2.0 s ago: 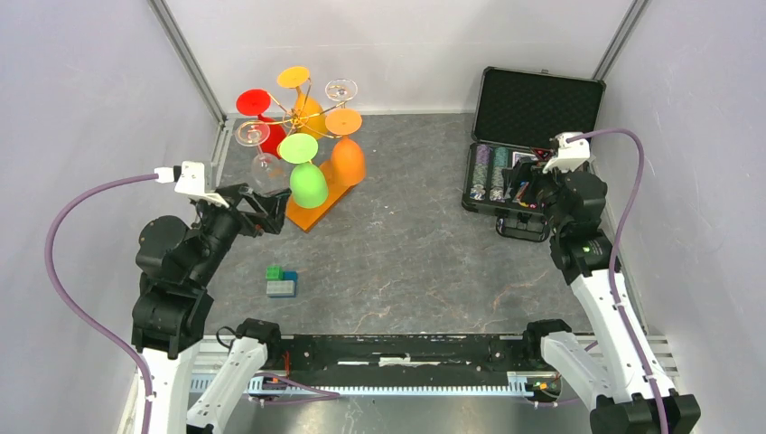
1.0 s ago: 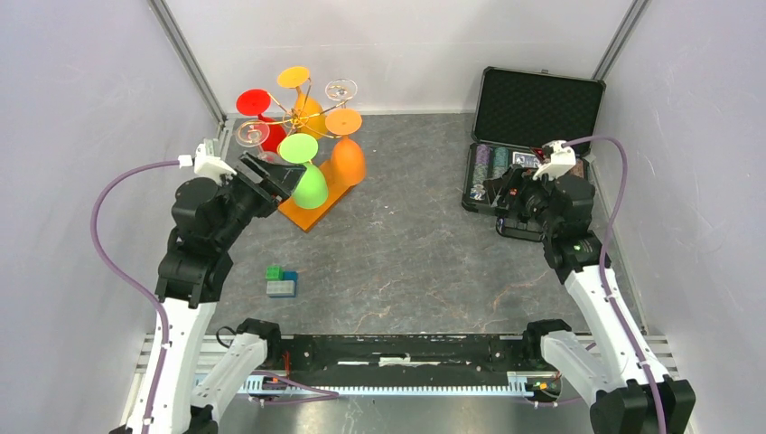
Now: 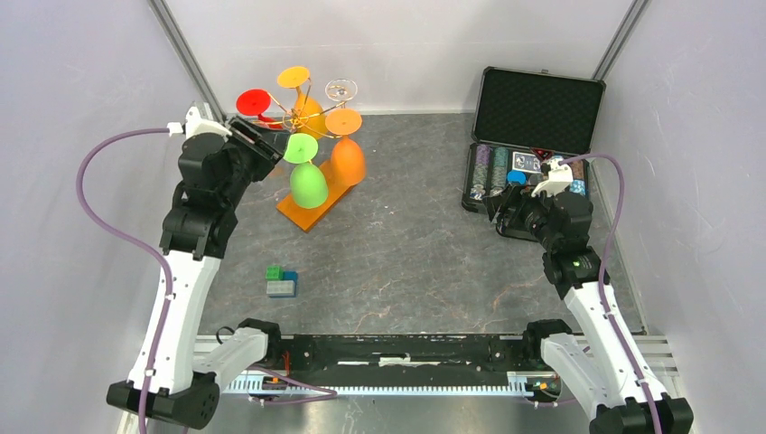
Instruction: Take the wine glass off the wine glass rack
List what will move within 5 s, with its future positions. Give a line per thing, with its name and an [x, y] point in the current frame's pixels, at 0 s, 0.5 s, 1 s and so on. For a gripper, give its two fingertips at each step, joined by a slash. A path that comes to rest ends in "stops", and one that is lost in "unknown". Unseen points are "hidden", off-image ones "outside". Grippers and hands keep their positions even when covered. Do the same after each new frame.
green wine glass: [305, 174] [307, 174] [303, 175] [291, 175] [286, 170] [282, 170] [284, 170] [278, 174] [290, 167] [304, 162] [317, 177]
robot's left gripper: [273, 146]/[286, 132] [280, 146]/[294, 134] [292, 149]/[302, 138] [297, 151]/[298, 149] [289, 152]/[289, 152] [285, 151]/[285, 151] [282, 150]/[282, 150] [267, 153]/[267, 153] [282, 144]/[282, 144] [298, 140]/[298, 140] [306, 161]/[306, 161]
robot's right gripper: [486, 198]/[513, 198] [486, 198]/[513, 199] [486, 198]/[513, 199] [486, 200]/[512, 201] [485, 200]/[511, 201] [485, 200]/[511, 202] [485, 201]/[510, 203] [484, 202]/[510, 204] [482, 203]/[507, 204] [474, 205]/[502, 204] [453, 214]/[471, 210]

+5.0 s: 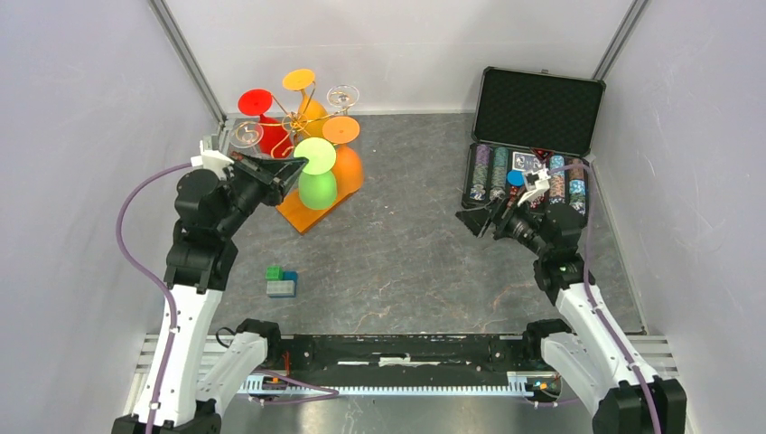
green wine glass: [316, 176] [339, 193] [351, 193] [356, 190] [364, 184] [379, 175] [421, 149] [438, 159] [444, 184] stops
robot's left gripper: [305, 159]/[305, 159] [317, 179]/[317, 179] [323, 175]/[323, 175] [321, 171]/[321, 171] [321, 161]/[321, 161] [329, 166]/[311, 144] [332, 171]/[329, 154] [289, 172]/[311, 165] [283, 179]/[308, 172] stops
robot's right gripper: [457, 212]/[477, 208] [411, 241]/[411, 230] [394, 228]/[384, 224] [385, 214]/[380, 214] [383, 199]/[381, 198] [389, 187]/[389, 187] [446, 141]/[446, 141] [431, 181]/[431, 181] [441, 194]/[441, 194] [441, 195]/[441, 195] [438, 187]/[443, 184]

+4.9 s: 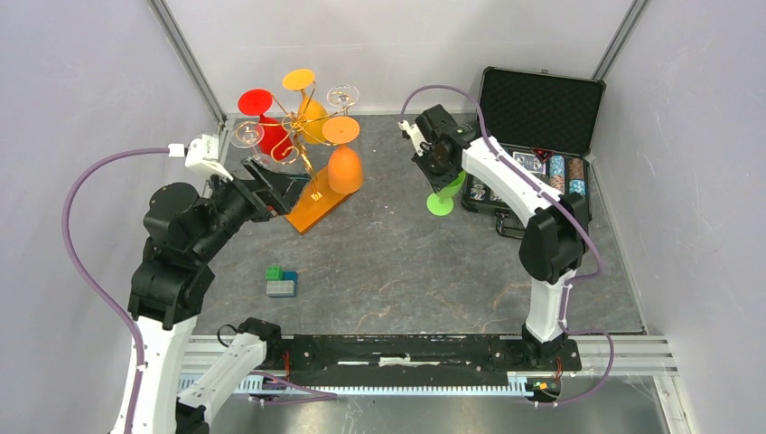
orange wine glass: [343, 156] [343, 156] [343, 156] [343, 156] [343, 156] [343, 159] [343, 161] [342, 161] [338, 157] [331, 151] [330, 143]
robot's left gripper: [281, 180]/[308, 174] [280, 179]/[308, 172] [301, 150]/[321, 139] [310, 130]/[327, 115] [321, 127]/[334, 117] [327, 129]/[338, 121] [331, 129]/[335, 126] [334, 128]/[334, 128] [335, 119]/[335, 119] [325, 123]/[325, 123] [321, 116]/[321, 116]
robot's right gripper: [439, 189]/[442, 187] [427, 183]/[445, 171] [431, 192]/[449, 182] [430, 204]/[443, 197] [440, 205]/[452, 201] [453, 197]/[464, 194] stops

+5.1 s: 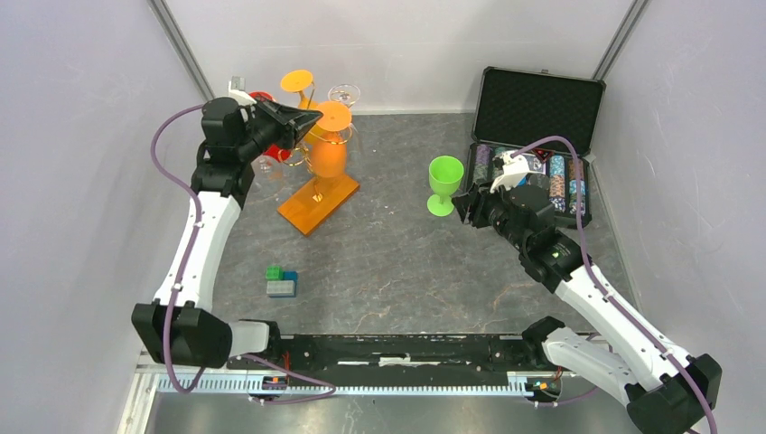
orange wine glass: [330, 141] [335, 139] [355, 140] [390, 141] [414, 151] [418, 163] [417, 167] [432, 160] [443, 159] [432, 210] [431, 205]
robot's left gripper: [322, 114]/[322, 114] [324, 111]/[324, 111] [345, 111]/[345, 111] [377, 113]/[377, 113] [389, 122]/[389, 122] [376, 128]/[376, 128] [362, 133]/[362, 132] [362, 149]/[352, 129] [306, 155]/[326, 149] [250, 169]/[280, 156] [237, 172]/[268, 157]
robot's right gripper: [456, 197]/[469, 195] [448, 199]/[471, 195] [429, 206]/[454, 196] [426, 204]/[441, 196] [438, 187]/[440, 181] [442, 193]/[439, 187] [435, 188]/[435, 188] [458, 187]/[458, 187] [446, 177]/[446, 177] [435, 229]/[435, 229] [426, 223]/[426, 223]

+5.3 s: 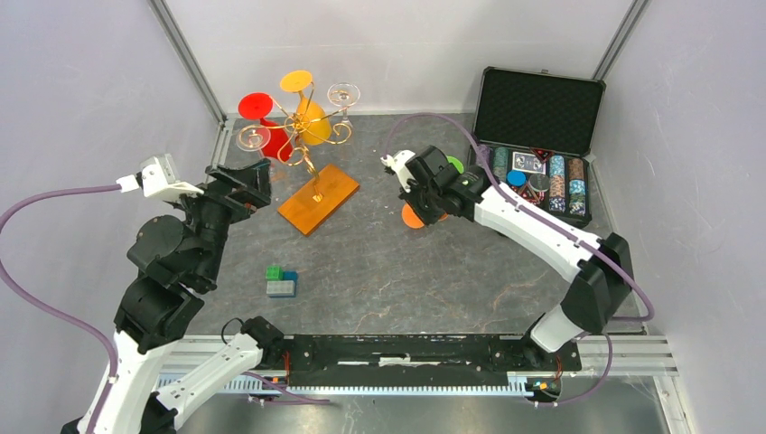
orange wine glass: [430, 201] [417, 196] [416, 196] [418, 190] [414, 188] [411, 187] stops
robot's left gripper: [235, 173]/[267, 158] [233, 173]/[265, 158] [233, 174]/[266, 159] [231, 176]/[264, 161] [227, 177]/[260, 162] [227, 177]/[260, 162] [227, 178]/[260, 162] [239, 171]/[276, 155] [258, 143]/[291, 124] [218, 140]/[247, 114] [230, 150]/[246, 133]
robot's right gripper: [423, 214]/[423, 214] [413, 204]/[415, 203] [412, 198]/[414, 195] [407, 191]/[409, 190] [402, 189]/[403, 188] [401, 185]/[403, 183] [394, 181]/[402, 175] [390, 171]/[407, 158] [403, 191]/[424, 177] [407, 204]/[428, 189] [407, 210]/[426, 194]

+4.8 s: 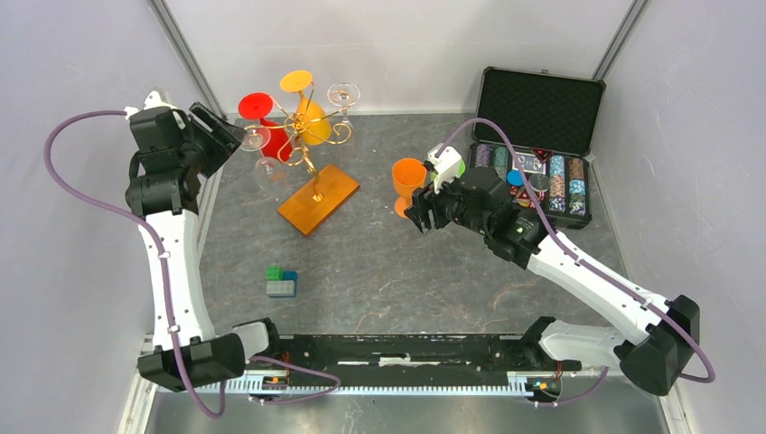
clear wine glass: [264, 163] [264, 163] [263, 164] [262, 165] [260, 163] [260, 164] [259, 165] [253, 163] [247, 161] [246, 152] [255, 140]
robot's left gripper: [227, 150]/[244, 131] [238, 150]/[248, 138] [241, 149]/[246, 143] [244, 141]/[245, 140] [247, 136]/[247, 136] [245, 139]/[245, 138] [245, 137]/[245, 137] [247, 132]/[247, 132] [239, 133]/[239, 133] [233, 121]/[233, 121] [250, 113]/[250, 113]

